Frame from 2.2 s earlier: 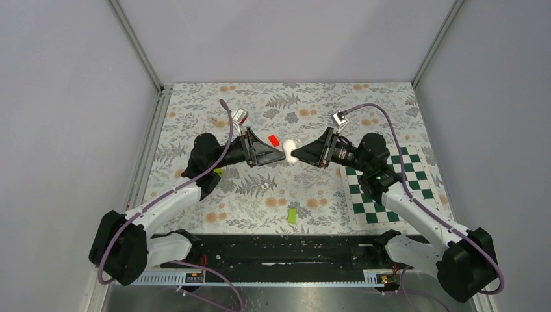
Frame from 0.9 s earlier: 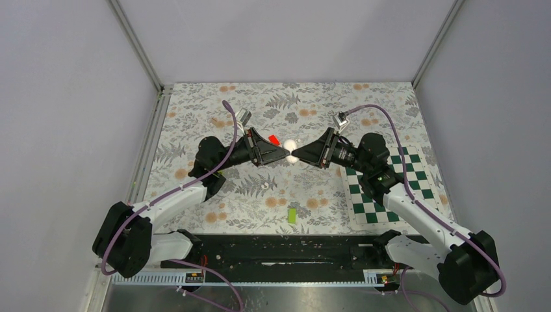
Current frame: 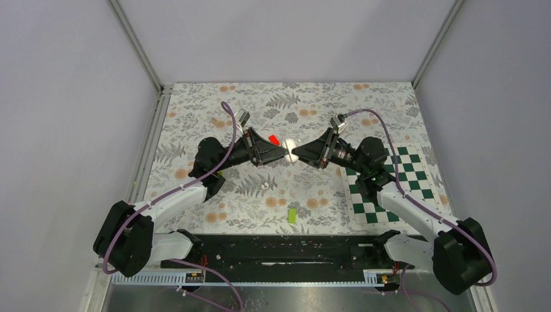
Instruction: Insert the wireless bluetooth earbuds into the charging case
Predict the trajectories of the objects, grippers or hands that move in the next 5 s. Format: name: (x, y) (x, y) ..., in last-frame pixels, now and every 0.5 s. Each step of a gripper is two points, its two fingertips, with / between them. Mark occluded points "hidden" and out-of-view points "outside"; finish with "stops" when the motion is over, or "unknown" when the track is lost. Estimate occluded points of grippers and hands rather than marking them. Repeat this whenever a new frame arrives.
white charging case: (290, 151) (289, 149) (289, 148) (288, 147) (288, 150) (273, 174) (273, 181) (278, 169) stops
robot's left gripper: (289, 152)/(289, 151) (288, 151)/(287, 149) (287, 150)/(287, 149) (286, 148)/(285, 148) (285, 151)/(285, 150) (270, 174)/(273, 173) (270, 182)/(272, 181) (276, 169)/(277, 168) (276, 170)/(277, 169) (275, 170)/(276, 169) (268, 174)/(276, 171)
robot's right gripper: (293, 150)/(293, 152) (292, 149)/(291, 151) (294, 147)/(294, 150) (295, 155)/(298, 160) (306, 150)/(313, 155) (317, 164)/(329, 167) (293, 167)/(304, 169) (281, 173)/(290, 174) (277, 170)/(282, 174) stops

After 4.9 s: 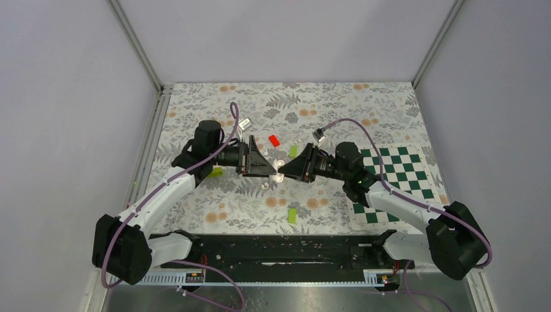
robot's left gripper: (269, 174)/(276, 171) (270, 169)/(276, 167) (274, 172)/(277, 172) (275, 170)/(277, 169) (271, 169)/(280, 168) (268, 170)/(282, 174) (262, 167)/(278, 171) (252, 161)/(273, 166) (254, 159)/(273, 160) (265, 167)/(274, 166) (270, 169)/(275, 168)

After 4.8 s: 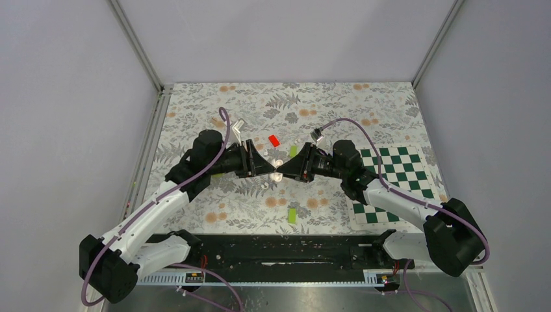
white charging case: (276, 171) (276, 171) (276, 171) (276, 171) (276, 172) (276, 171) (274, 171) (273, 172) (273, 172) (271, 172) (262, 172)
robot's left gripper: (270, 169)/(275, 169) (270, 167)/(276, 166) (270, 168)/(274, 167) (272, 169)/(275, 168) (271, 171)/(274, 170) (270, 171)/(276, 169) (269, 170)/(273, 167) (271, 169)/(272, 167) (271, 170)/(272, 168) (270, 172)/(271, 170) (259, 169)/(260, 168)
robot's right gripper: (277, 170)/(279, 172) (277, 169)/(279, 172) (277, 170)/(279, 172) (277, 170)/(279, 173) (277, 171)/(279, 173) (277, 170)/(279, 173) (274, 171)/(275, 173) (273, 170)/(274, 173) (273, 170)/(274, 173) (272, 170)/(275, 175) (304, 155)/(311, 157)

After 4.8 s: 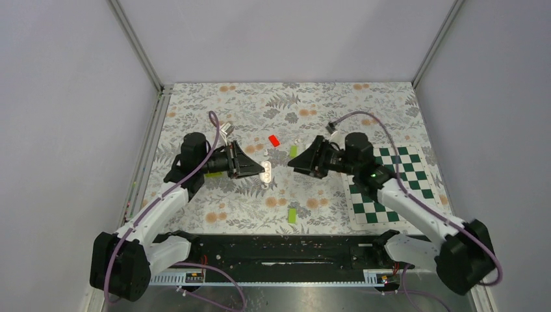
white charging case: (266, 172) (253, 172) (241, 174) (233, 168) (232, 168) (232, 168) stops
white earbud: (265, 185) (265, 185) (265, 185) hidden hidden hidden (285, 188) stops
robot's left gripper: (263, 171)/(264, 169) (251, 170)/(252, 169) (239, 173)/(241, 172) (229, 167)/(231, 164) (228, 167)/(230, 164) (228, 167)/(230, 164) stops
robot's right gripper: (288, 163)/(294, 168) (310, 167)/(320, 168) (280, 187)/(290, 186) (266, 189)/(275, 187) (261, 184)/(270, 183) (274, 185)/(283, 183) (288, 187)/(299, 187) (284, 189)/(292, 189) (285, 185)/(293, 186) (284, 186)/(291, 187) (283, 185)/(286, 186)

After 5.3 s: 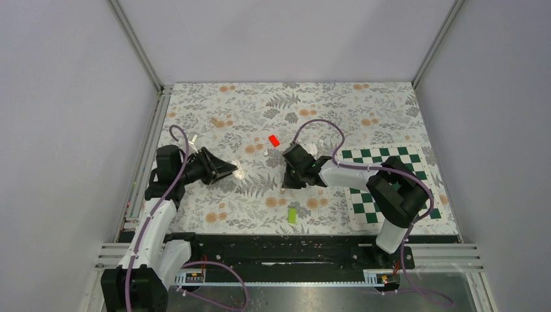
white charging case: (238, 170) (264, 182) (270, 182) (275, 186) (279, 199) (283, 211) (283, 213) stops
white earbud: (283, 190) (299, 178) (300, 181) (302, 185) (303, 190) (304, 195) (296, 204) hidden hidden hidden hidden
robot's left gripper: (235, 170)/(236, 167) (261, 181)/(263, 179) (269, 179)/(270, 178) (272, 181)/(274, 180) (276, 192)/(277, 191) (282, 207)/(283, 206) (283, 209)/(283, 209) (283, 212)/(284, 211) stops
robot's right gripper: (285, 185)/(285, 185) (299, 174)/(299, 174) (308, 179)/(308, 179) (303, 182)/(303, 182) (301, 188)/(301, 188) (306, 195)/(306, 195) (301, 209)/(301, 209) (294, 211)/(294, 211) (291, 212)/(291, 212) stops

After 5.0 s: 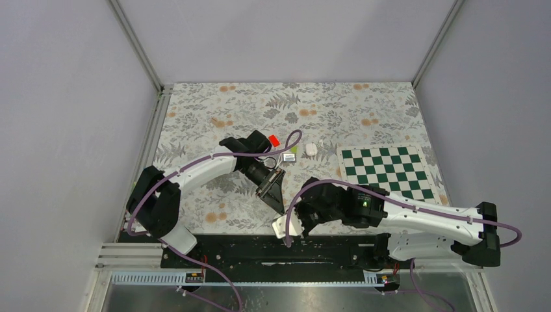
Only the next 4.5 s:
white charging case: (285, 217) (285, 217) (285, 217) (277, 198) (266, 182) (258, 177) (250, 172) stops
white earbud: hidden hidden (289, 214) (280, 194) (268, 178) (260, 173) (251, 168) stops
robot's left gripper: (284, 213)/(284, 213) (284, 213)/(285, 213) (284, 213)/(285, 213) (280, 197)/(282, 197) (259, 178)/(261, 177) (256, 175)/(259, 173) (247, 171)/(249, 170) stops
robot's right gripper: (290, 213)/(289, 213) (291, 215)/(289, 211) (295, 215)/(292, 206) (308, 169)/(320, 158) (305, 155)/(317, 153) (301, 148)/(309, 149) (282, 142)/(295, 142) (292, 139)/(304, 140) (295, 141)/(303, 142) (296, 138)/(301, 139)

